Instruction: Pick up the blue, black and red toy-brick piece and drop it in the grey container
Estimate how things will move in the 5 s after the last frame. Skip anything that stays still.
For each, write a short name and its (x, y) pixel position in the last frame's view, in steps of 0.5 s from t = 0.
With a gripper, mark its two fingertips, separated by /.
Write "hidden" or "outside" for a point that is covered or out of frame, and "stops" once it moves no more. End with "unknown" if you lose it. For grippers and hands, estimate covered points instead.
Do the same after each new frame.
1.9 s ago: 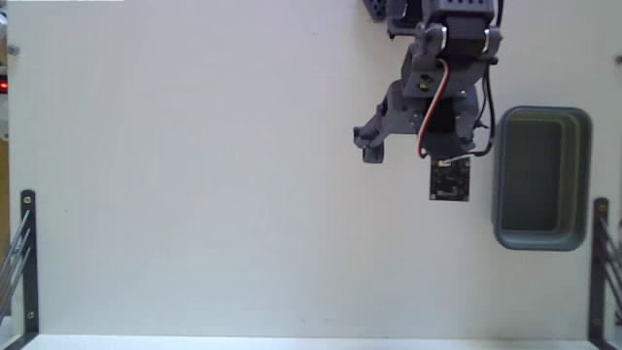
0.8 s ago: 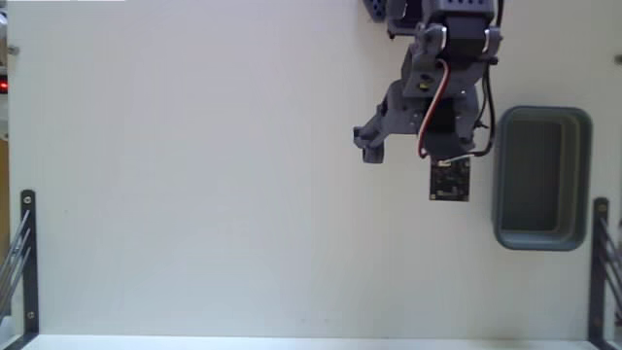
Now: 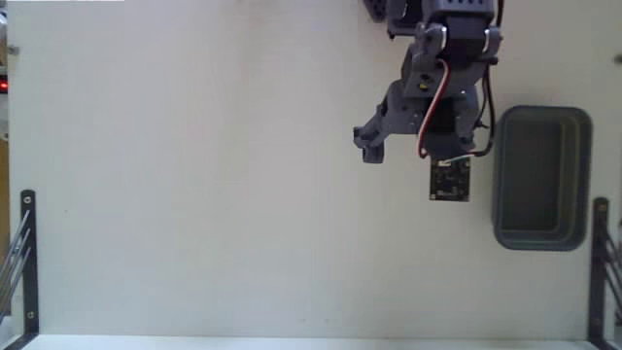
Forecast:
gripper: (422, 146)/(421, 67) (422, 146)/(421, 67) (422, 146)/(421, 67) (422, 146)/(421, 67) (422, 146)/(421, 67) (422, 146)/(421, 67) (422, 146)/(421, 67) (422, 146)/(421, 67) (422, 146)/(421, 67) (383, 141)/(402, 66) (340, 123)/(381, 59)

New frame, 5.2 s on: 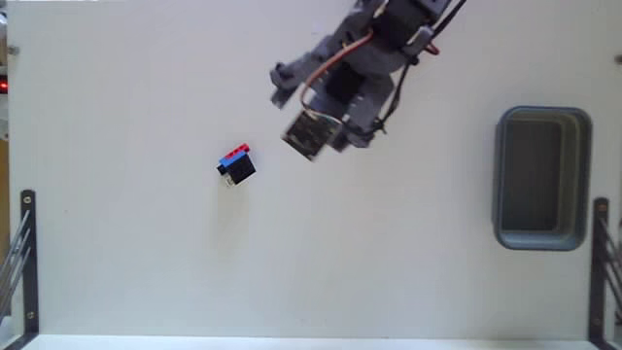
gripper: (325, 114)/(374, 55) (308, 101)/(366, 50) (300, 110)/(359, 58) (271, 143)/(329, 90) (247, 170)/(306, 116) (232, 187)/(291, 133) stops

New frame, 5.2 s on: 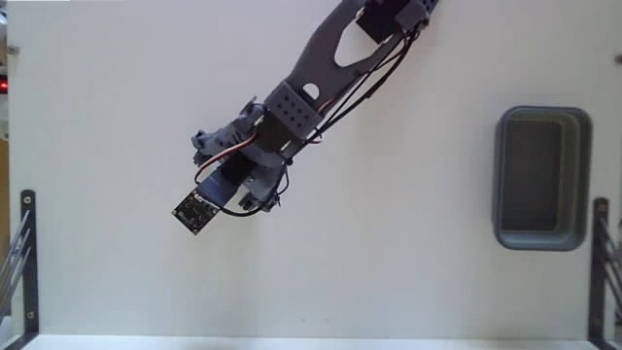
gripper: (233, 187)/(289, 136) (233, 187)/(288, 137) (233, 187)/(285, 139) (233, 187)/(283, 142) (232, 187)/(280, 145) (232, 188)/(277, 147) (232, 188)/(274, 150) (232, 188)/(270, 153) (232, 189)/(267, 156) (231, 189)/(264, 159) (231, 189)/(261, 162)

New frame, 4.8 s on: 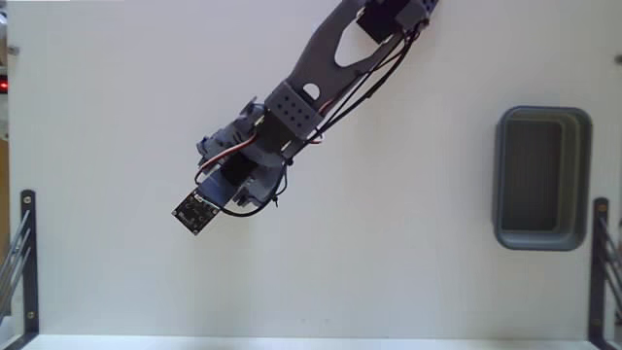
gripper: (231, 189)/(262, 161) (231, 189)/(259, 164) (231, 189)/(255, 167) (231, 189)/(253, 169) (231, 190)/(251, 171) (231, 190)/(250, 172) (231, 190)/(250, 172) (231, 190)/(250, 172) (232, 188)/(251, 171) (231, 189)/(251, 171) (225, 194)/(246, 175)

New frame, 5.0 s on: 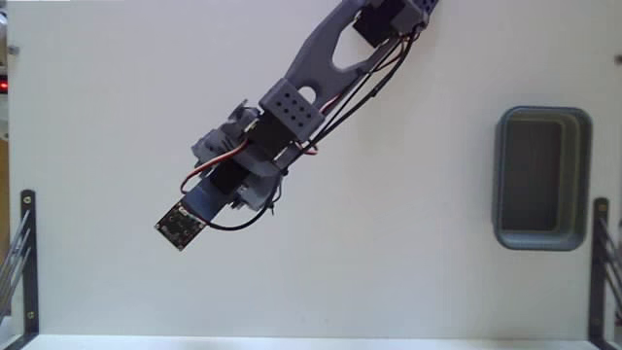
blue, black and red toy-brick piece: hidden hidden hidden hidden hidden (458, 210) (508, 187) (536, 170) (540, 154) (542, 142) (539, 142)
gripper: (225, 194)/(246, 175) (223, 196)/(245, 176) (233, 205)/(254, 184) (292, 237)/(307, 212) (382, 254)/(387, 225) (473, 243)/(466, 214) (540, 211)/(525, 184) (570, 192)/(551, 168) (571, 192)/(552, 167) (576, 189)/(518, 115) (576, 189)/(518, 115)

